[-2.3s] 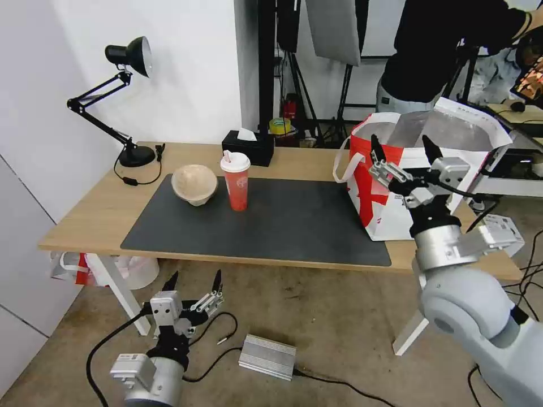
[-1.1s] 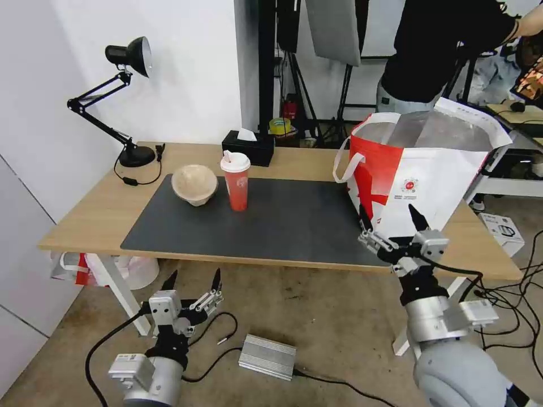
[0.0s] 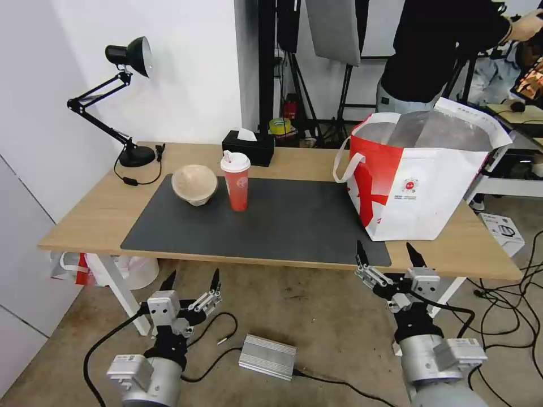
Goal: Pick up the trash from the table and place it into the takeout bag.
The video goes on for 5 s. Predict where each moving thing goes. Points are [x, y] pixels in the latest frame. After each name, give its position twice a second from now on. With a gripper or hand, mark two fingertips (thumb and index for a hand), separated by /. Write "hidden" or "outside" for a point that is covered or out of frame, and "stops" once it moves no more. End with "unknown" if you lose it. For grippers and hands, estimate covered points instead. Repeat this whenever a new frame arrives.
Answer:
hand on the right: [540, 11]/[542, 20] [536, 14]/[542, 25] [535, 18]/[542, 30] [533, 19]/[541, 33] [533, 19]/[541, 33] [535, 17]/[542, 29] [538, 10]/[542, 20] outside outside outside outside
robot's right gripper: [408, 244]/[360, 242] [405, 256]/[357, 254] [404, 266]/[356, 264] [405, 272]/[357, 269] [406, 275]/[358, 271] [410, 260]/[360, 258] [395, 245]/[348, 247] [369, 233]/[326, 244] [349, 219]/[309, 236] [330, 197]/[294, 215] [316, 190]/[282, 207]

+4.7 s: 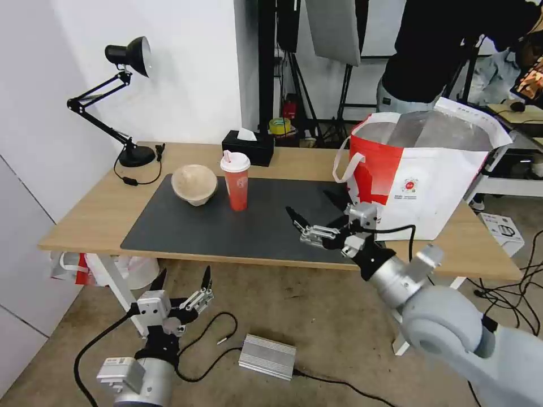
robot's right gripper: [324, 191]/[288, 209] [309, 191]/[275, 208] [296, 186]/[263, 201] [295, 183]/[262, 197] [291, 182]/[260, 195] [284, 179]/[254, 190] [279, 177]/[250, 188] [275, 178]/[245, 190] [271, 177]/[242, 189] [268, 174]/[239, 185] [265, 174]/[237, 185]

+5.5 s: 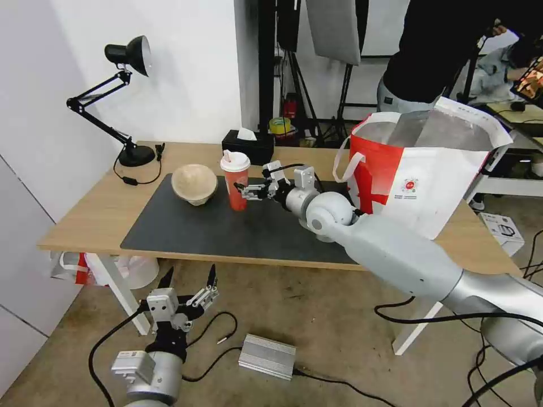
robot's right gripper: [263, 173]/[235, 184] [260, 171]/[233, 182] [261, 172]/[235, 182] [260, 171]/[235, 181] [257, 171]/[232, 182] [256, 171]/[232, 182] [252, 174]/[229, 185] [249, 174]/[228, 184] [241, 181]/[233, 185] [241, 185]/[241, 185] [242, 177]/[242, 178]

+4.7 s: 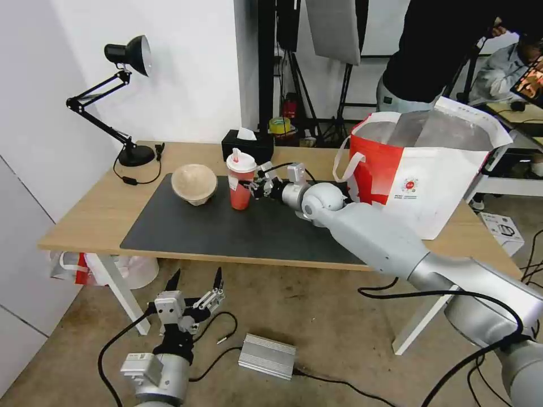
red drink cup with white lid: [241, 179] [243, 168] [248, 151] [272, 137] [287, 125] [302, 109] [326, 99] [350, 90] [374, 81] [394, 85] [411, 93]
robot's right gripper: [241, 182]/[241, 182] [244, 173]/[243, 173] [247, 155]/[247, 155] [270, 141]/[269, 142] [286, 130]/[285, 130] [304, 114]/[303, 114] [325, 103]/[324, 103] [347, 93]/[346, 93] [373, 87]/[372, 87] [391, 91]/[390, 91] [408, 99]/[407, 99]

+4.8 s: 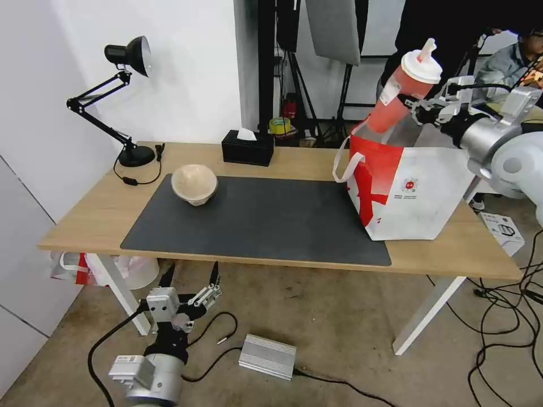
red drink cup with white lid: [406, 88] [414, 101] [413, 114] [404, 130] [387, 151] hidden hidden hidden hidden hidden hidden
robot's right gripper: [402, 96]/[401, 96] [410, 108]/[410, 108] [411, 118]/[411, 118] [405, 128]/[404, 128] [407, 132]/[393, 132] [415, 132]/[384, 136] [416, 132]/[384, 136] [428, 110]/[392, 115] [440, 103]/[398, 109] [444, 118]/[398, 122] [440, 148]/[392, 148]

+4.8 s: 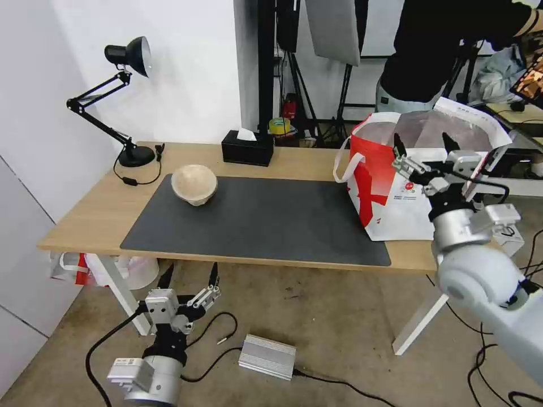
robot's left gripper: [171, 268]/[216, 265] [169, 268]/[214, 264] [168, 267]/[214, 264] [168, 268]/[214, 264] [164, 266]/[210, 262] [160, 265]/[206, 260] stops
robot's right gripper: [443, 136]/[396, 137] [437, 164]/[390, 165] [441, 184]/[393, 184] [431, 204]/[383, 206] [408, 227]/[363, 230] [407, 238]/[361, 240] [411, 251]/[363, 252] [415, 261]/[367, 262] [420, 265]/[371, 264] [424, 272]/[374, 269] [423, 274]/[373, 272]

